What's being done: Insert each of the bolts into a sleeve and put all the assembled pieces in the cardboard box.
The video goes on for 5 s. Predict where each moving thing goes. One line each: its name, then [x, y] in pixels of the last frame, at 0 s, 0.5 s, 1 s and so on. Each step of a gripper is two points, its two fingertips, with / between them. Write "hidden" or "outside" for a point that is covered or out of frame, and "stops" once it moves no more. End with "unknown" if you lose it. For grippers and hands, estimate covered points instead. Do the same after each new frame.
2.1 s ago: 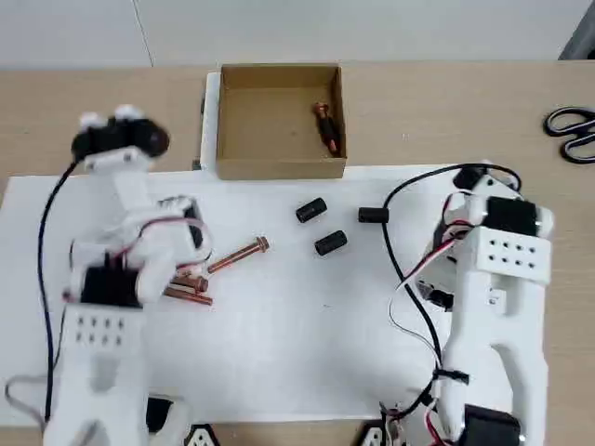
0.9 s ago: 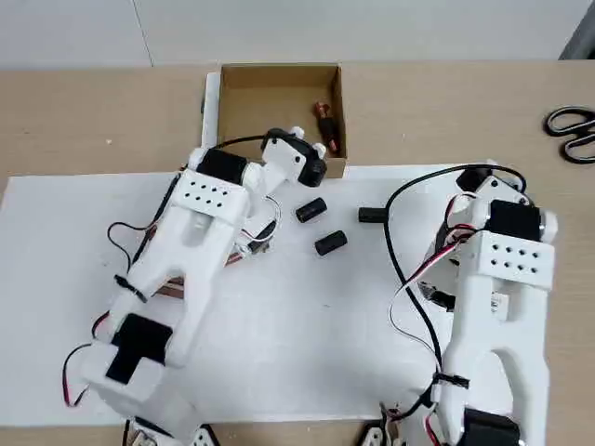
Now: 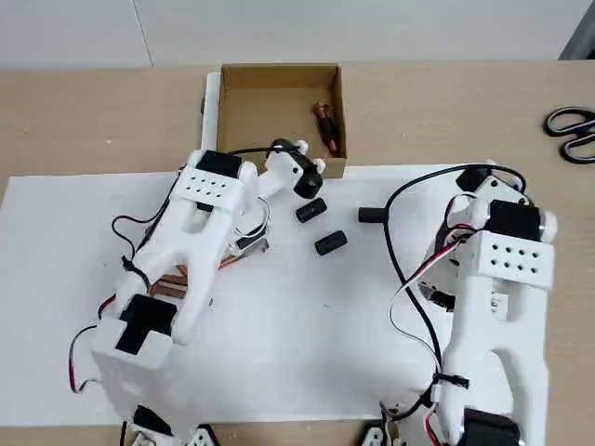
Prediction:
copper bolt: [238, 255] [238, 255] [236, 256] [234, 258] hidden [214, 182] [207, 212] [201, 235] [206, 238] [219, 246] [233, 253]
black sleeve: hidden hidden hidden hidden hidden [447, 201] [440, 243] [435, 274] hidden hidden hidden
left gripper: [217, 239]/[241, 261] [222, 241]/[244, 260] [229, 245]/[244, 260] [235, 241]/[244, 252] [234, 203]/[244, 213] [217, 172]/[229, 179] [202, 204]/[218, 210] [190, 230]/[212, 233] [190, 228]/[215, 228] [200, 233]/[224, 232] [210, 238]/[233, 235]
right gripper: [450, 286]/[466, 279] [450, 286]/[466, 279] [450, 286]/[466, 279] [450, 284]/[466, 277] [450, 264]/[466, 260] [440, 211]/[459, 210] [430, 244]/[451, 241] [411, 278]/[432, 272] [376, 284]/[396, 276] [339, 296]/[357, 286] [302, 309]/[318, 297]

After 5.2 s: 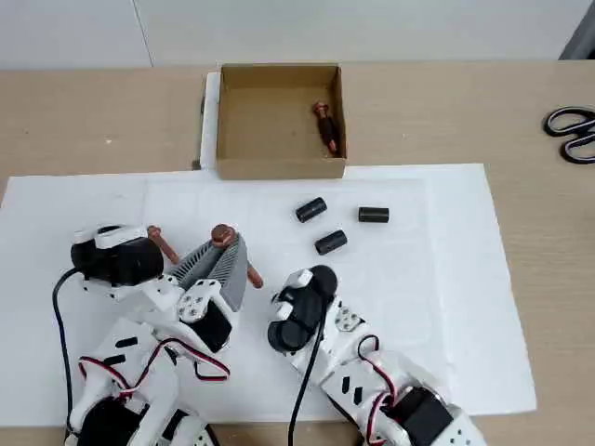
copper bolt: [238, 256] [245, 261] [252, 265] [259, 269] [266, 280] [272, 291] [277, 300] [282, 306] [284, 303] [297, 292] hidden
left gripper: [214, 240]/[237, 237] [222, 243]/[245, 241] [230, 247]/[253, 246] [238, 250]/[261, 250] [246, 262]/[268, 264] [254, 274]/[275, 278] [260, 284]/[281, 291] [265, 286]/[287, 301] [257, 274]/[282, 301] [215, 257]/[230, 266] [189, 257]/[198, 259]
right gripper: [287, 314]/[303, 301] [284, 316]/[300, 303] [280, 317]/[296, 304] [277, 319]/[293, 306] [277, 317]/[293, 304] [278, 316]/[294, 303] [278, 315]/[294, 302] [279, 316]/[295, 303] [281, 314]/[297, 301] [292, 304]/[309, 292] [321, 277]/[338, 267]

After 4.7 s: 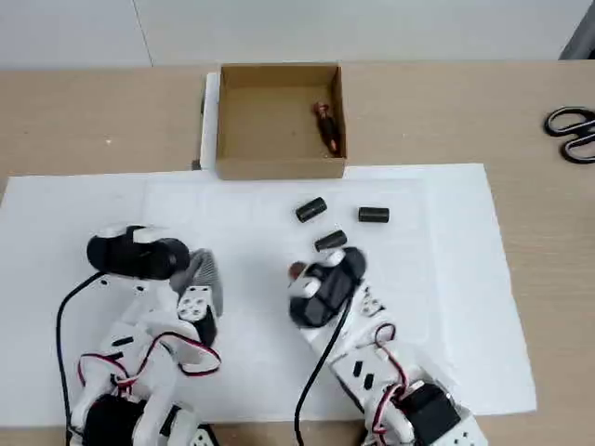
copper bolt: [302, 288] hidden hidden hidden [297, 79] hidden hidden [303, 114] stops
black sleeve: hidden hidden [337, 171] [311, 110] [295, 88] [292, 94] hidden [305, 117] stops
left gripper: [198, 251]/[209, 252] [183, 261]/[191, 263] stops
right gripper: [297, 300]/[313, 288] [337, 262]/[355, 254] [328, 175]/[347, 169] [303, 115]/[321, 109] [288, 93]/[305, 87] [287, 101]/[306, 94] [292, 98]/[318, 89] [307, 127]/[333, 120] [315, 162]/[342, 158] [319, 190]/[346, 188] [322, 196]/[351, 195]

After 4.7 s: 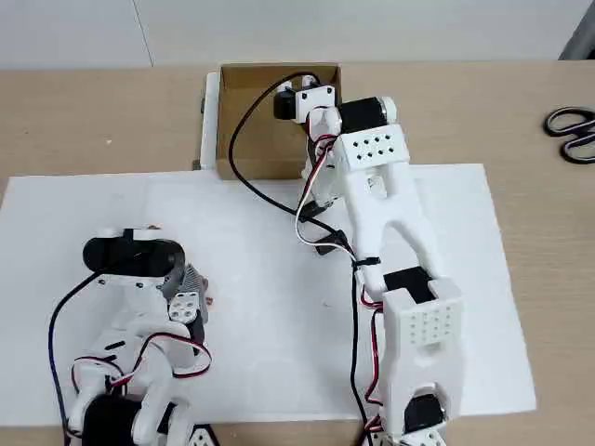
black sleeve: [331, 242] [331, 242] [331, 242] [331, 242] [332, 243] [333, 243] [335, 243] [338, 242] [342, 241] [345, 235] [351, 246]
right gripper: [318, 192]/[346, 188] [325, 198]/[354, 200] [331, 201]/[359, 209] [319, 212]/[354, 214] [312, 222]/[352, 225] [317, 228]/[356, 241] [322, 230]/[360, 245] [326, 231]/[363, 245] [331, 233]/[368, 244] [334, 232]/[371, 235] [339, 242]/[374, 233]

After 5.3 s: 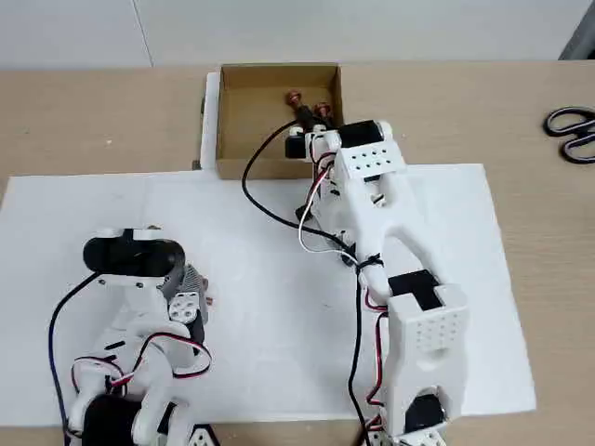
black sleeve: [355, 253] [358, 256] [355, 254] [350, 251] [355, 253] [358, 252] [356, 245] [354, 237] hidden hidden [391, 270]
left gripper: [183, 262]/[191, 264] [183, 262]/[191, 264] [183, 262]/[191, 264] [184, 263]/[191, 265] [184, 264]/[192, 266] [184, 263]/[191, 265] [184, 262]/[191, 264] [183, 261]/[191, 263] [179, 243]/[187, 244] [175, 221]/[183, 221] [177, 221]/[184, 221]
right gripper: [342, 248]/[377, 231] [337, 246]/[380, 239] [332, 253]/[390, 258] [331, 253]/[392, 262] [334, 250]/[387, 258] [338, 247]/[381, 253] [341, 241]/[374, 247] [344, 235]/[368, 240] [362, 227]/[382, 226] [384, 217]/[402, 210] [383, 277]/[402, 268]

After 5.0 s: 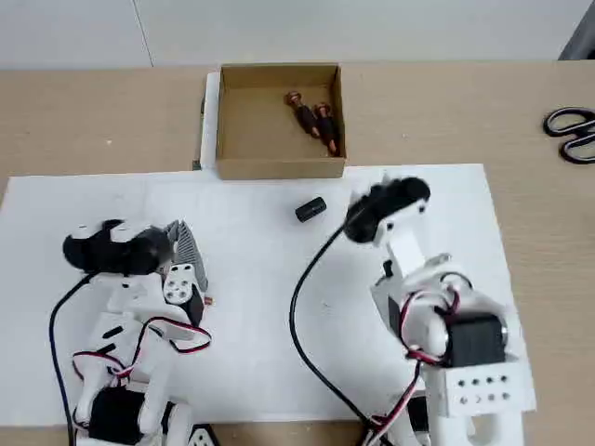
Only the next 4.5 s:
copper bolt: hidden [168, 251] [168, 251] [168, 251] [168, 251] [169, 251] [169, 251] [165, 255] [160, 261] [159, 260]
black sleeve: [391, 270] [393, 279] [403, 278] [403, 278] [407, 286] stops
left gripper: [177, 221]/[184, 221] [172, 225]/[183, 225] [138, 206]/[148, 200] [141, 232]/[167, 214] [144, 247]/[170, 229] [148, 252]/[175, 236] [150, 250]/[181, 234] [150, 248]/[184, 228] [151, 246]/[181, 227] [150, 233]/[181, 216]
right gripper: [383, 277]/[402, 268] [385, 284]/[403, 275] [393, 283]/[413, 275] [394, 283]/[414, 275] [398, 291]/[417, 282] stops

